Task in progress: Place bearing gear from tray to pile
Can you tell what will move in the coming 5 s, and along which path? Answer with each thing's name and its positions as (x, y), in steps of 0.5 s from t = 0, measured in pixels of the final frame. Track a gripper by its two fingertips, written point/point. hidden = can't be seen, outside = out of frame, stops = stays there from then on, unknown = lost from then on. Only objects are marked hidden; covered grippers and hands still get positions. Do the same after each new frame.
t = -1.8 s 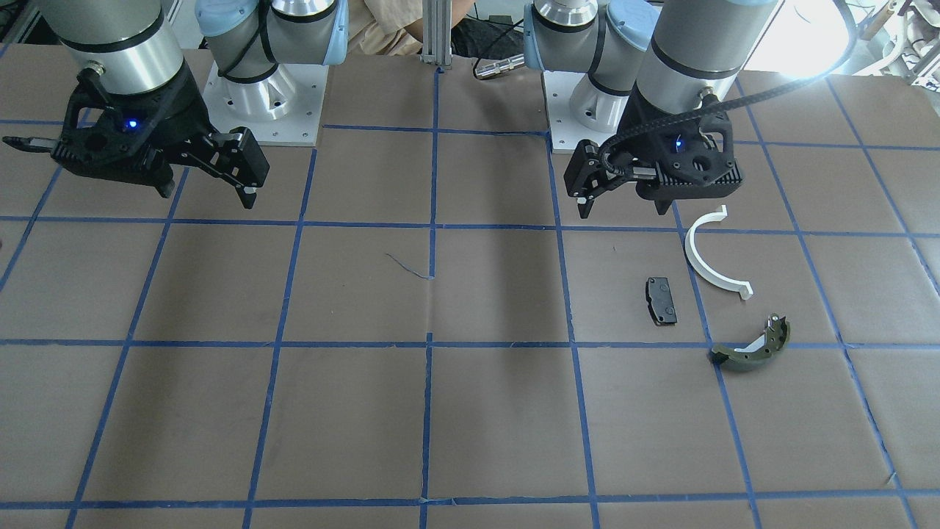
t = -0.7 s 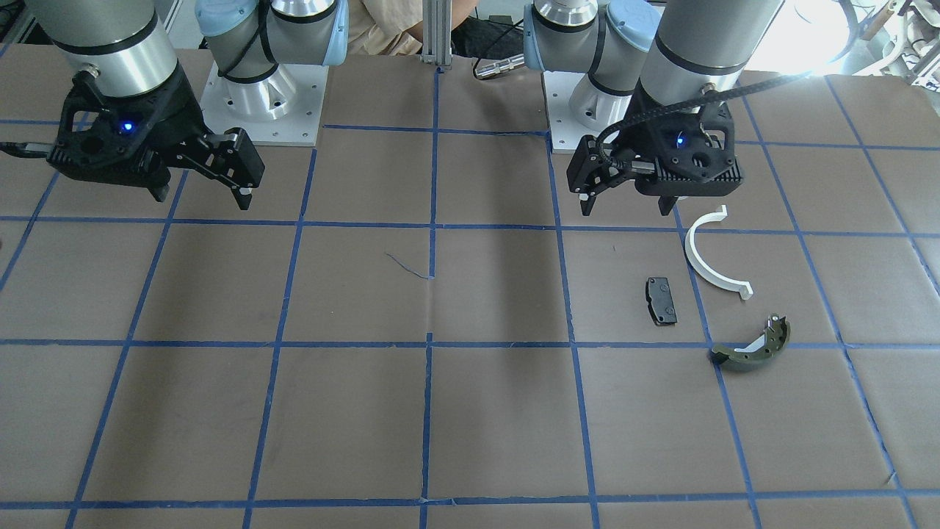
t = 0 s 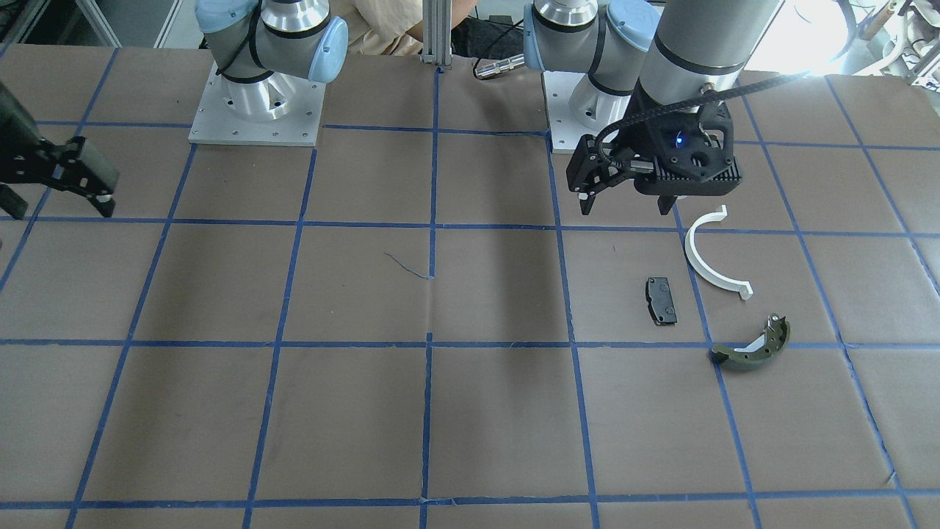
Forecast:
robot's right gripper: (108, 211)/(26, 212) outside outside outside outside outside outside outside outside outside outside

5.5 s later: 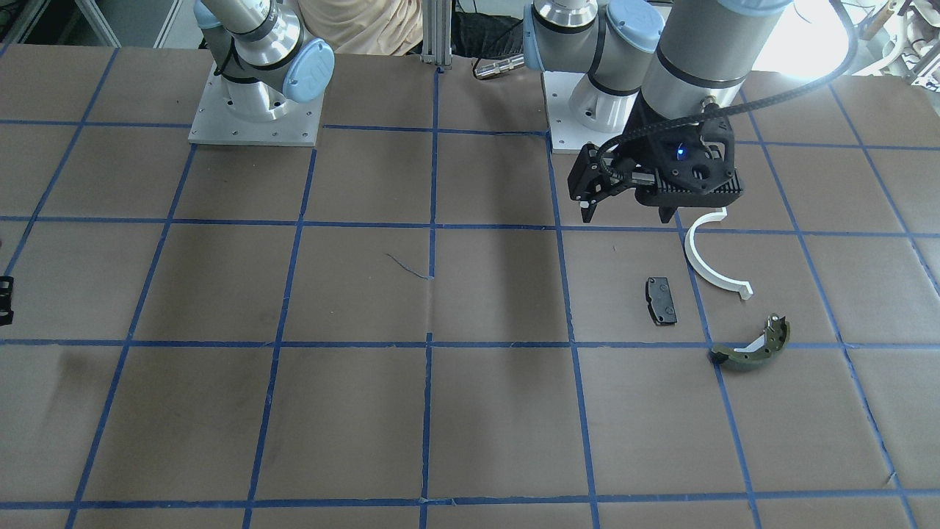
robot's left gripper: (659, 218)/(588, 217) (659, 217)/(588, 217) (659, 217)/(588, 217) (660, 218)/(589, 218) (659, 219)/(589, 220) (652, 223)/(582, 222) (604, 232)/(537, 227) (514, 270)/(457, 269) (477, 284)/(425, 284) (471, 290)/(422, 290) (466, 290)/(417, 289)
robot's right gripper: (8, 319)/outside (148, 326)/(132, 326) (307, 310)/(293, 307) (414, 295)/(401, 293) (442, 291)/(428, 289) (436, 300)/(394, 295) (310, 277)/(249, 274) (248, 201)/(178, 194) (245, 182)/(171, 176) (250, 172)/(175, 170) (243, 168)/(167, 165)

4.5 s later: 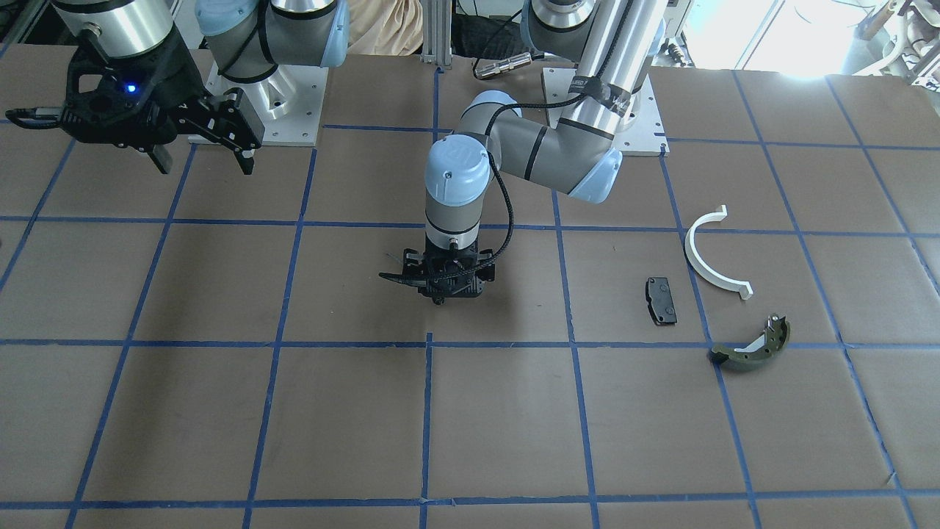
robot's left gripper: (471, 290)/(421, 290) (465, 290)/(416, 290) (459, 298)/(413, 297) (456, 300)/(415, 299) (442, 302)/(429, 302) (450, 300)/(437, 298) (513, 286)/(500, 284) (619, 283)/(605, 280) (686, 285)/(673, 282) stops

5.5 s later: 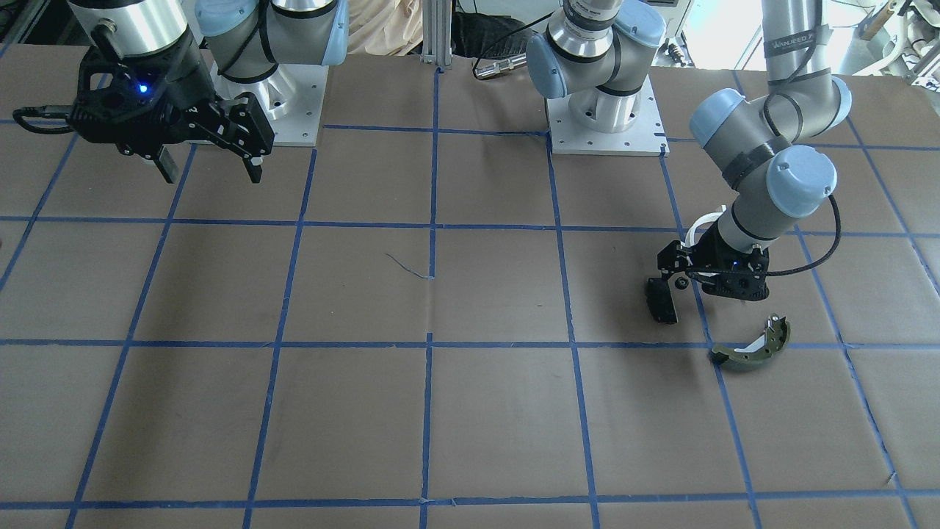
robot's left gripper: (713, 285)/(665, 278) (710, 284)/(658, 278) (698, 266)/(641, 264) (678, 244)/(616, 246) (641, 206)/(574, 206) (635, 200)/(566, 199) stops
robot's right gripper: (256, 178)/(178, 177) (256, 179)/(179, 179) (257, 178)/(180, 178) (259, 179)/(183, 179) (260, 179)/(183, 179) (258, 179)/(181, 179) (256, 178)/(178, 178) (251, 178)/(174, 178) (169, 183)/(89, 185) outside outside

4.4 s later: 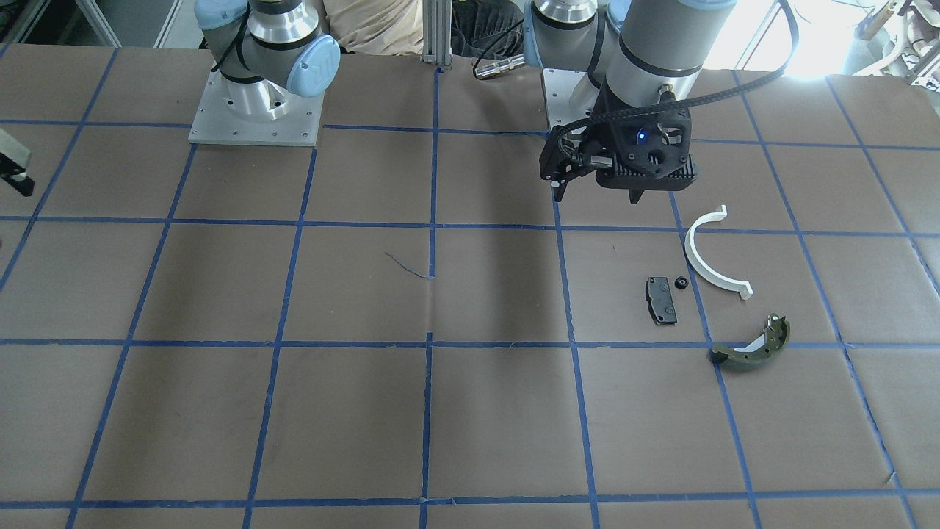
robot's right gripper: (26, 192)/outside outside outside outside outside outside outside outside outside outside outside

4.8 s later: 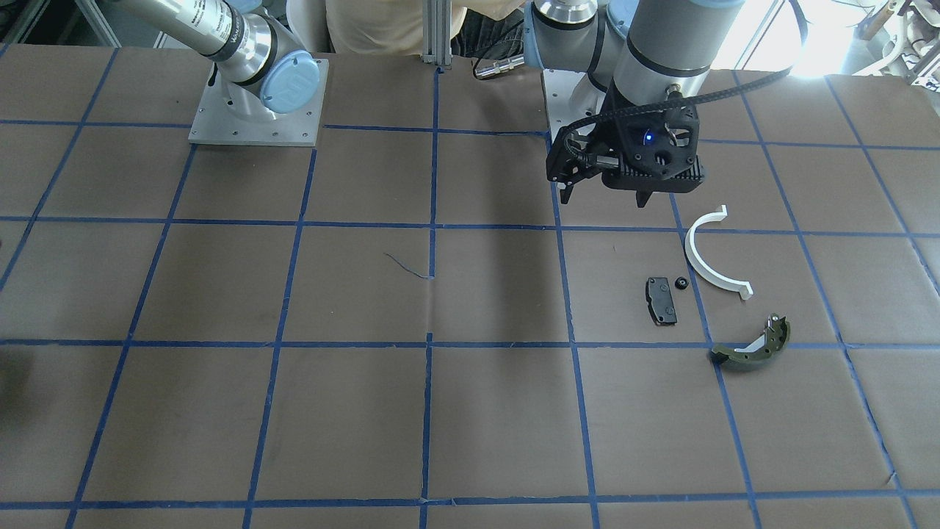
robot's left gripper: (636, 202)/(567, 198) (634, 203)/(564, 200) (634, 203)/(564, 199) (635, 202)/(565, 198) (636, 201)/(566, 198) (636, 200)/(567, 196) (635, 201)/(566, 197) (607, 218)/(540, 217) (515, 237)/(453, 237) (481, 277)/(426, 275) (470, 283)/(419, 281)
robot's right gripper: outside outside (199, 321)/(184, 321) (374, 305)/(360, 303) (435, 296)/(422, 295) (442, 299)/(408, 297) (375, 313)/(317, 312) (280, 284)/(210, 284) (251, 198)/(169, 197) (249, 183)/(166, 189) (262, 190)/(185, 196)

